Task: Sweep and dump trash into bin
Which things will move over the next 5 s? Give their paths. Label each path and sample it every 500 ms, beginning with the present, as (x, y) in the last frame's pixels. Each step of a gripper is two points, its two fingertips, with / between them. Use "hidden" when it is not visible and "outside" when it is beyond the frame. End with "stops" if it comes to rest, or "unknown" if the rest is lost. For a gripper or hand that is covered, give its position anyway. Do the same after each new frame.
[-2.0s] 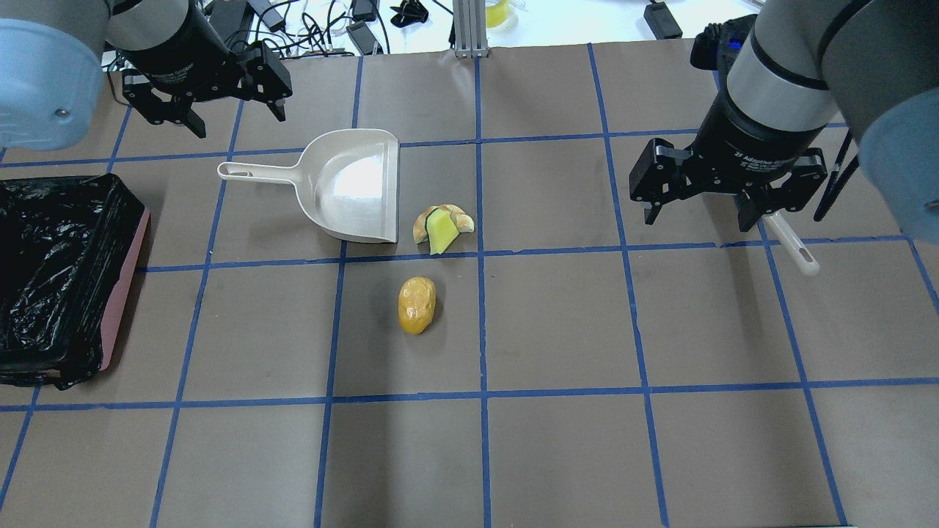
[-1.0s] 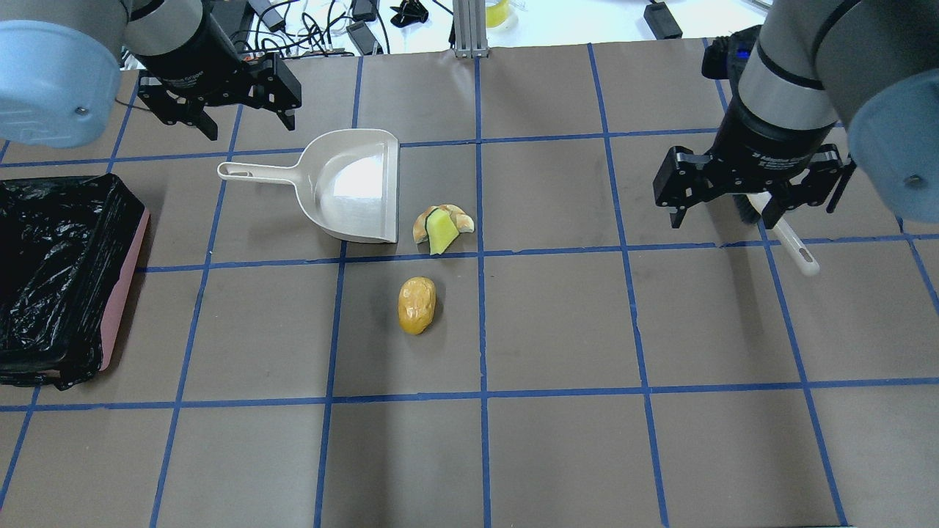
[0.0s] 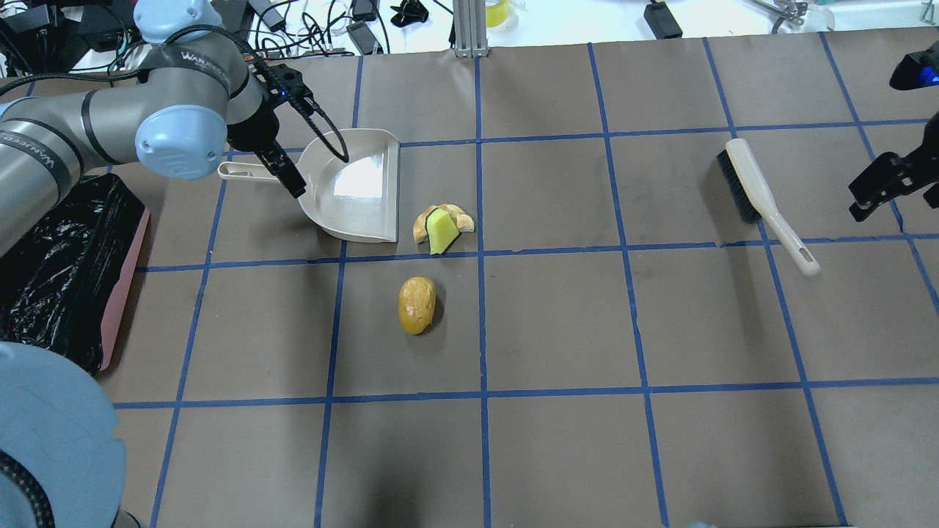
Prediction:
white hand brush with black bristles: (761, 199) (761, 199) (761, 199) (761, 199) (761, 199) (761, 199) (761, 199) (761, 199) (748, 192) (711, 189) (620, 198)
robot's left gripper: (270, 161)/(299, 194) (255, 149)/(258, 191) (269, 159)/(266, 197) (267, 158)/(265, 194) (261, 167)/(261, 201) (262, 178)/(262, 193) (261, 180)/(261, 192) (265, 185)/(265, 190) (266, 183)/(266, 187) (267, 178)/(266, 196) (267, 172)/(266, 204)
robot's right gripper: (855, 217)/(923, 205) (817, 238)/(876, 229) (792, 257)/(848, 249) (785, 267)/(828, 261) (785, 264)/(828, 258) (781, 255)/(824, 251) (776, 256)/(816, 253) (784, 256)/(807, 254) (787, 257)/(802, 256) (720, 235)/(737, 235) (607, 244)/(624, 247)

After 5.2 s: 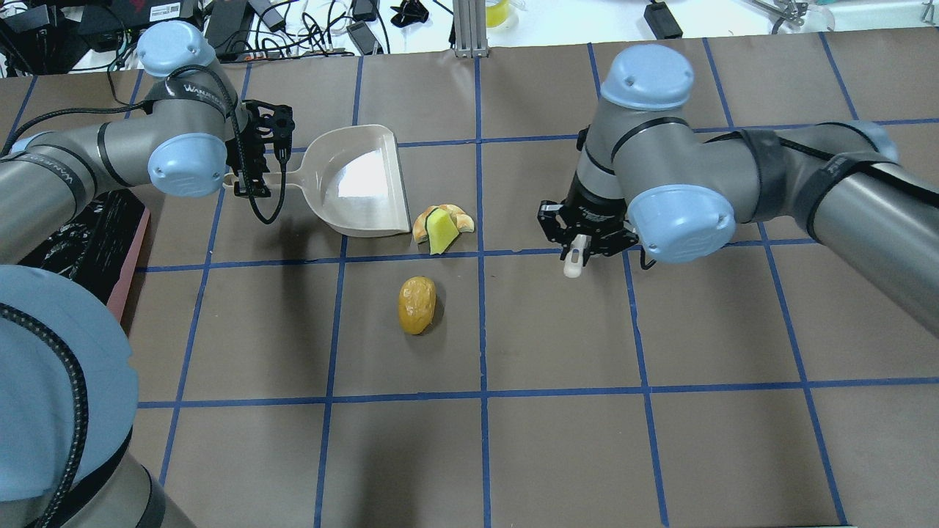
beige dustpan: (339, 180) (336, 186) (335, 189) (335, 191) (335, 191) (335, 191) (335, 191) (333, 190) (329, 181) (304, 147) (299, 180)
white hand brush with black bristles: (584, 201) (522, 238) (485, 259) (452, 253) (416, 223) (391, 216) (369, 215) (363, 223) (375, 233) (417, 253) (459, 310)
yellow sponge piece: (442, 232) (442, 232) (442, 232) (442, 232) hidden hidden hidden hidden hidden (299, 148) (298, 186)
curved croissant: (443, 220) (443, 220) (443, 220) (443, 220) hidden hidden hidden hidden hidden (318, 110) (324, 152)
robot's left gripper: (267, 179)/(266, 199) (265, 180)/(264, 195) (263, 180)/(261, 196) (264, 177)/(262, 193) (264, 177)/(262, 193) (264, 177)/(261, 192) (263, 176)/(261, 192) (264, 176)/(262, 192) (258, 176)/(257, 191) (236, 177)/(238, 191) (230, 200)/(231, 215)
robot's right gripper: (566, 256)/(583, 261) (487, 294)/(503, 301) (445, 317)/(461, 325) (411, 307)/(426, 316) (364, 269)/(378, 279) (331, 242)/(344, 253) (304, 244)/(316, 255) (302, 260)/(316, 271) (311, 272)/(325, 285) (373, 299)/(388, 309) (430, 370)/(447, 380)

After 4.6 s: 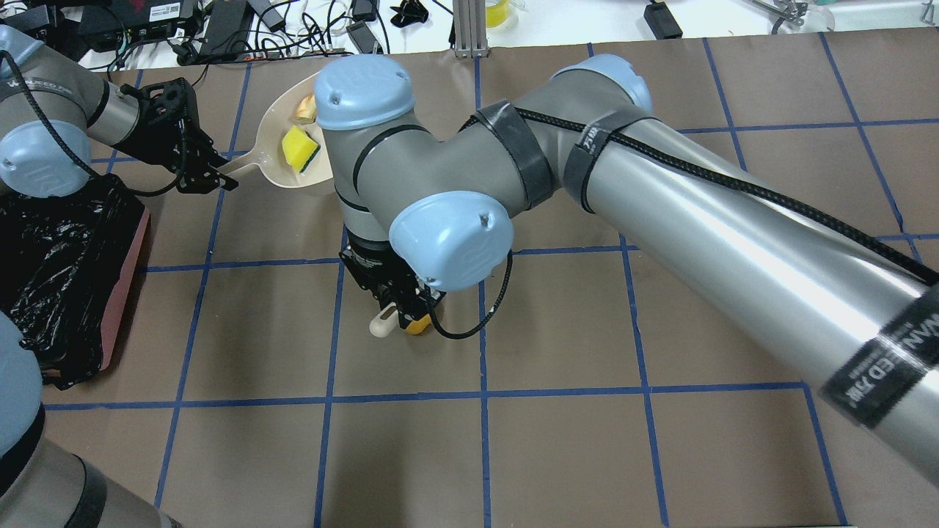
beige dustpan: (293, 135) (301, 196) (295, 276) (308, 311) (318, 305) (323, 305) (324, 305) (322, 305) (321, 303) stops
white hand brush with black bristles: (433, 261) (468, 328) (458, 352) (445, 358) (439, 350) (435, 338) (414, 312) (359, 282) (338, 265) (336, 253) (333, 242)
yellow sponge piece: (299, 148) (298, 200) (291, 270) (300, 298) (308, 293) (313, 292) (314, 292) hidden hidden hidden (304, 298)
curved croissant: (318, 110) (326, 167) (329, 244) (339, 276) (346, 271) (349, 270) (349, 270) hidden hidden hidden hidden
robot's left gripper: (234, 174)/(237, 189) (229, 212)/(228, 227) (217, 268)/(211, 285) (223, 293)/(217, 312) (235, 283)/(230, 301) (241, 283)/(235, 301) stops
robot's right gripper: (390, 315)/(406, 325) (438, 387)/(456, 397) (418, 413)/(437, 423) (410, 421)/(428, 429) (405, 406)/(423, 412) (407, 399)/(425, 404) (387, 371)/(403, 377) (317, 333)/(332, 341) (303, 327)/(318, 335) (325, 335)/(339, 343) (340, 337)/(355, 345)

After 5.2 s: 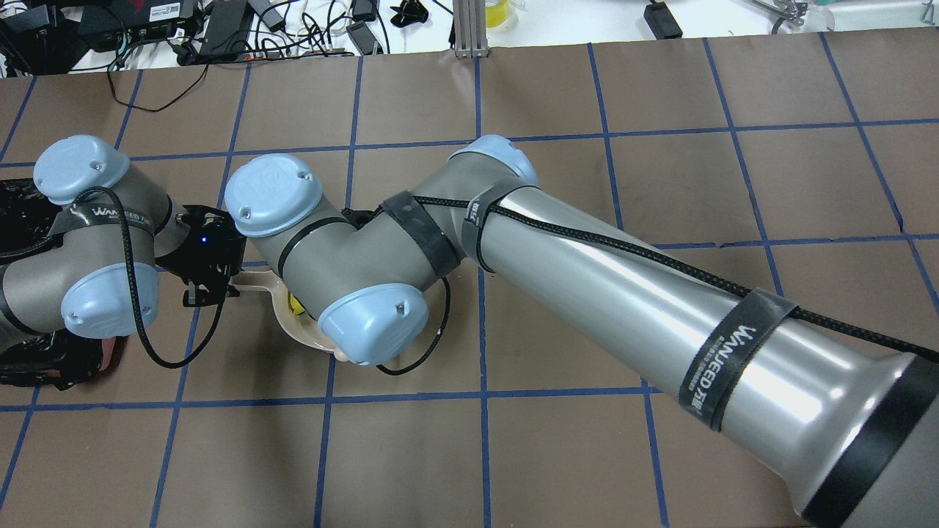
beige dustpan: (318, 296) (303, 258) (194, 237) (73, 219) (6, 271) hidden hidden (3, 179) (16, 125) (84, 116) (161, 130)
white hand brush with black bristles: (332, 238) (436, 226) (522, 178) (606, 125) (703, 118) (756, 134) (752, 156) (747, 173) (744, 176) (744, 188) (746, 198)
yellow sponge piece: (304, 298) (291, 264) (184, 245) (64, 229) hidden hidden (9, 263) (10, 277) stops
curved croissant: hidden (345, 229) (244, 209) (129, 187) (6, 241) hidden (91, 214) stops
orange-yellow potato: hidden (321, 236) (216, 218) (96, 197) hidden hidden hidden (51, 309) stops
robot's left gripper: (241, 277)/(237, 296) (227, 255)/(224, 273) (124, 194)/(121, 213) outside outside outside outside outside outside outside (86, 104)/(82, 124)
robot's right gripper: (354, 333)/(369, 341) (415, 293)/(432, 299) (500, 230)/(519, 234) (588, 184)/(607, 187) (709, 172)/(728, 173) (764, 186)/(782, 188) (762, 210)/(779, 211) (756, 225)/(773, 226) (756, 228)/(773, 228) (755, 235)/(772, 235) (746, 233)/(789, 234)

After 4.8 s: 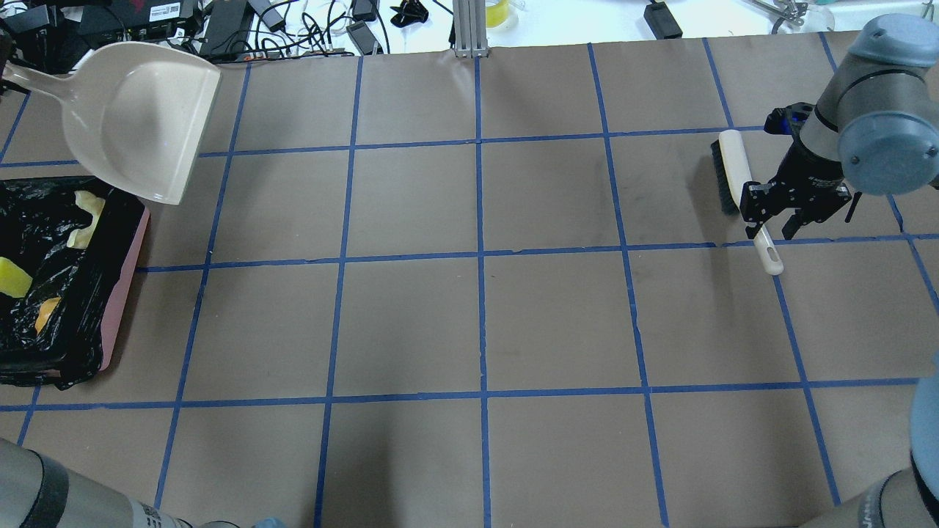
beige dustpan: (126, 116) (205, 147) (269, 171) (303, 180) (315, 185) stops
robot's left gripper: (35, 74)/(29, 94) (139, 135)/(134, 152) (198, 164)/(195, 179) (241, 170)/(237, 184) (247, 165)/(242, 188) (241, 138)/(246, 181) (194, 150)/(223, 192) (153, 178)/(214, 198) (153, 188)/(227, 184) (171, 187)/(246, 179) (189, 184)/(264, 179)
robot's right gripper: (749, 235)/(783, 236) (749, 225)/(797, 227) (776, 165)/(843, 169) (755, 109)/(829, 111) (738, 109)/(812, 110) (697, 119)/(772, 114) (650, 134)/(723, 126) stops

